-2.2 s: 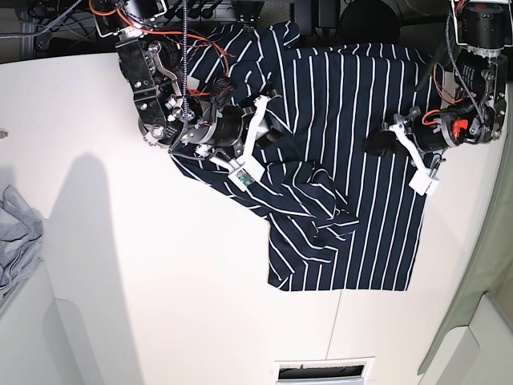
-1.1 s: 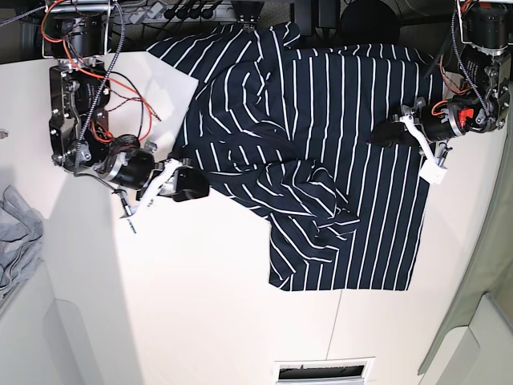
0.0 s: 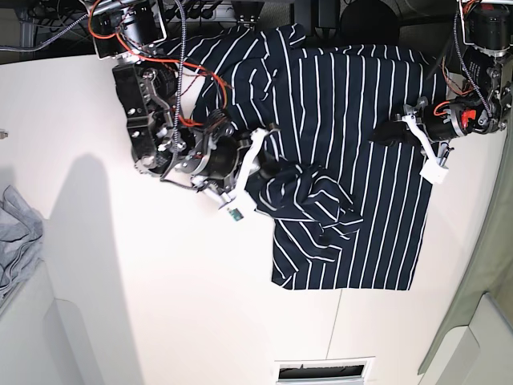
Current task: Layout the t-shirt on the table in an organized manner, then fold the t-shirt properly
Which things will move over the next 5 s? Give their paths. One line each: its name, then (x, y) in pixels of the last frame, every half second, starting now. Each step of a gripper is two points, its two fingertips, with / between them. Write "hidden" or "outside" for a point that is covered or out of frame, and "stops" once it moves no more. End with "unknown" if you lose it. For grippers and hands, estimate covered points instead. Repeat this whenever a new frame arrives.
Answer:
navy striped t-shirt: (321, 152) (301, 154) (284, 154) (284, 154) (284, 152) (274, 159) (270, 165) (271, 165) (276, 165) (273, 166) (264, 166)
robot's left gripper: (377, 134)/(374, 133) (381, 133)/(378, 132) (381, 133)/(378, 132) (379, 131)/(376, 130) (377, 129)/(374, 128) (374, 126)/(371, 125) (375, 133)/(372, 132) (423, 142)/(415, 140) (420, 140)/(411, 138) (413, 144)/(404, 141) (411, 145)/(402, 142)
robot's right gripper: (279, 179)/(277, 180) (142, 218)/(141, 218) (109, 227)/(90, 225) (230, 211)/(208, 220) (226, 234)/(204, 242) (166, 298)/(165, 299) (131, 269)/(109, 268) (108, 184)/(90, 179) (147, 163)/(133, 159) (101, 185)/(100, 184) (35, 171)/(18, 162)

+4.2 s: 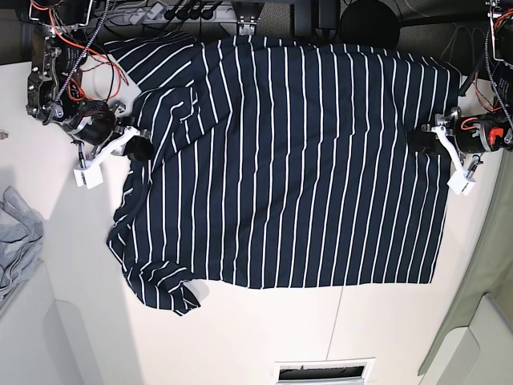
navy striped t-shirt: (279, 165) (270, 166) (261, 166) (252, 167) (236, 163) (239, 166) (239, 164) (239, 166) (230, 168) (225, 170) (225, 170)
robot's left gripper: (414, 143)/(405, 139) (409, 144)/(400, 141) (411, 145)/(402, 142) (411, 145)/(402, 141) (411, 144)/(402, 141) (410, 144)/(401, 141) (426, 166)/(418, 163) (421, 185)/(411, 181) (396, 178)/(387, 175) (397, 178)/(387, 175) (400, 173)/(390, 170)
robot's right gripper: (150, 163)/(149, 163) (61, 182)/(60, 182) (37, 181)/(21, 172) (81, 191)/(70, 185) (25, 212)/(24, 212) (28, 225)/(12, 213) (62, 260)/(41, 248) (70, 223)/(56, 215) (28, 241)/(27, 240) (44, 242)/(28, 231) (79, 209)/(79, 209)

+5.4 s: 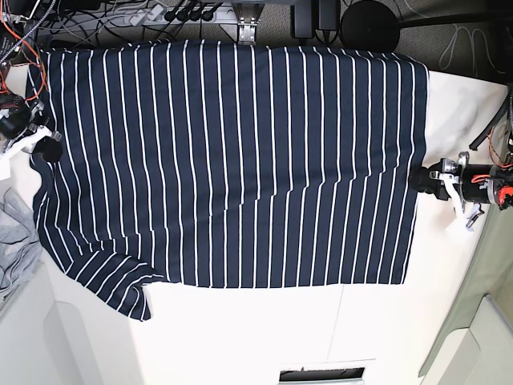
navy striped t-shirt: (226, 168) (226, 168) (229, 176) (234, 181) (235, 182) (235, 181) (235, 181) (235, 181) (235, 181) (234, 181) (232, 185)
robot's left gripper: (414, 180)/(406, 177) (381, 127)/(374, 121) (370, 178)/(362, 173) (394, 194)/(386, 191) (434, 158)/(426, 154) (423, 117)/(410, 108) (442, 95)/(427, 88) (441, 97)/(424, 90) (436, 92)/(420, 85) (400, 80)/(397, 78) (410, 71)/(408, 70)
robot's right gripper: (57, 164)/(57, 164) (64, 133)/(64, 133) (93, 179)/(93, 179) (86, 210)/(86, 210) (22, 147)/(22, 147) (32, 94)/(22, 90) (83, 86)/(67, 83) (92, 88)/(77, 84) (92, 88)/(78, 83) (92, 81)/(88, 80) (59, 69)/(59, 69)

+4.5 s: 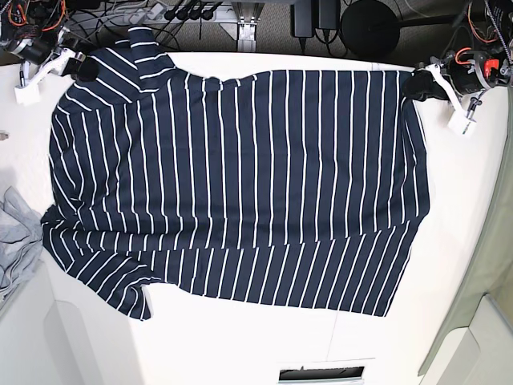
navy striped t-shirt: (234, 181) (232, 185) (230, 189) (228, 193) (228, 200) (228, 202) (228, 202) (229, 202) (233, 183) (234, 172) (234, 170)
robot's left gripper: (400, 80)/(397, 78) (410, 71)/(408, 70) (435, 89)/(433, 88) (424, 134)/(423, 133) (417, 158)/(416, 157) (439, 158)/(427, 155) (421, 146)/(403, 142) (425, 152)/(411, 150) (430, 131)/(428, 130) (430, 119)/(428, 118) (423, 129)/(414, 124)
robot's right gripper: (92, 81)/(88, 80) (59, 69)/(59, 69) (37, 67)/(37, 67) (29, 126)/(29, 126) (60, 180)/(60, 180) (24, 163)/(7, 154) (31, 131)/(18, 119) (68, 149)/(54, 138) (56, 118)/(56, 118) (48, 89)/(47, 88) (32, 105)/(23, 100)

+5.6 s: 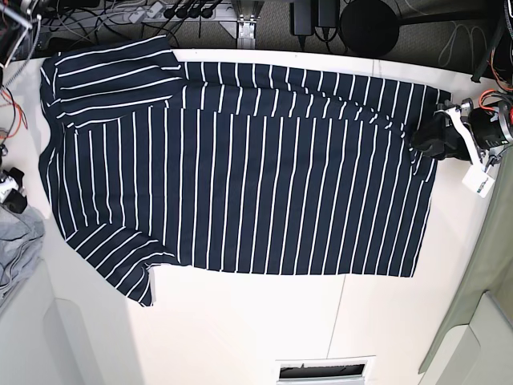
navy striped t-shirt: (236, 167) (236, 167) (236, 167) (235, 167) (232, 168) (232, 152) (230, 145) stops
robot's left gripper: (423, 156)/(408, 146) (450, 209)/(433, 205) (429, 227)/(411, 232) (405, 220)/(404, 220) (422, 224)/(421, 225) (442, 182)/(441, 182) (439, 163)/(430, 161) (425, 204)/(414, 198) (432, 227)/(415, 227) (418, 227)/(402, 229) (412, 218)/(411, 218)
robot's right gripper: (21, 216)/(10, 208) (54, 206)/(44, 197) (56, 207)/(46, 198) (57, 206)/(57, 206) (39, 204)/(39, 204) (32, 162)/(31, 162) (32, 166)/(18, 159) (29, 221)/(13, 213) (81, 214)/(65, 207) (97, 216)/(81, 209) (93, 217)/(92, 217)

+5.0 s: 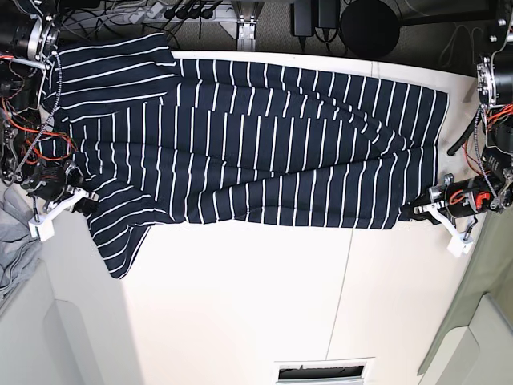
navy striped t-shirt: (232, 143) (234, 134) (230, 124) (228, 119) (229, 118) (230, 118) stops
robot's left gripper: (409, 219)/(408, 219) (448, 209)/(447, 209) (426, 162)/(425, 161) (420, 147)/(419, 147) (421, 147)/(420, 146) (419, 143)/(418, 143) (448, 138)/(447, 137) (446, 130)/(445, 129) (461, 158)/(453, 153) (437, 145)/(423, 142) (419, 144)/(404, 141)
robot's right gripper: (94, 215)/(93, 215) (66, 198)/(65, 198) (76, 158)/(55, 159) (65, 216)/(42, 211) (105, 207)/(86, 198) (104, 221)/(103, 221) (77, 164)/(76, 164) (86, 115)/(76, 118) (86, 145)/(64, 152) (92, 141)/(70, 147) (88, 135)/(77, 137)

